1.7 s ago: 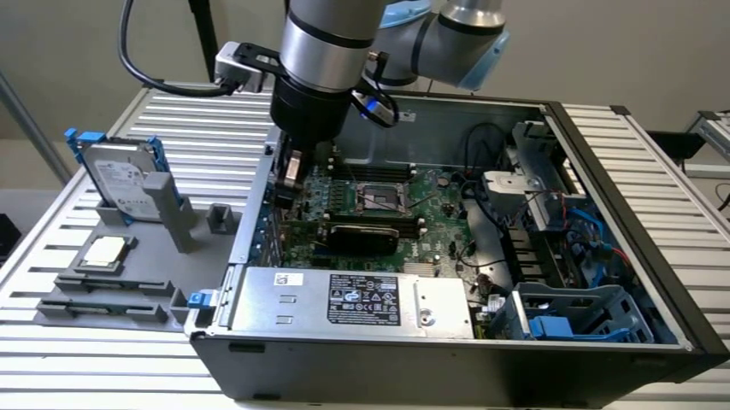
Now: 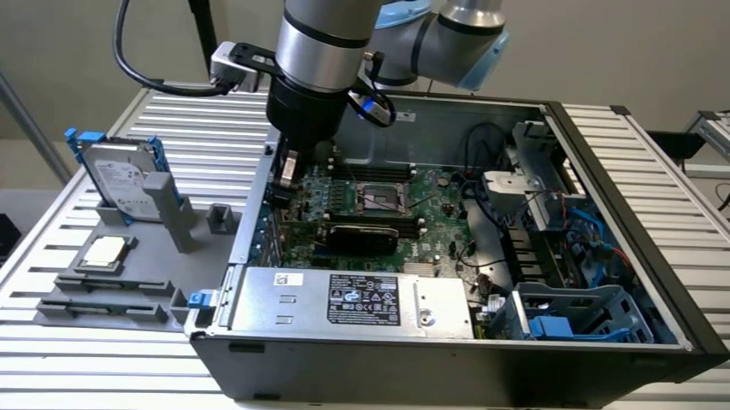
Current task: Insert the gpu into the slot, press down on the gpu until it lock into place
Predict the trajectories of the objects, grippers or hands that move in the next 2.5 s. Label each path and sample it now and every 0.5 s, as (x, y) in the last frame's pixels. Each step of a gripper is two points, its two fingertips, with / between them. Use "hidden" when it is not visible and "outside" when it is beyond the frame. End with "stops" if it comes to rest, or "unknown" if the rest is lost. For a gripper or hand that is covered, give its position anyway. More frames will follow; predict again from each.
gripper: (281, 201)/(281, 202) (282, 197)/(282, 197) (295, 197)/(295, 197) (309, 199)/(309, 199) (323, 200)/(323, 201) (336, 201)/(336, 201)

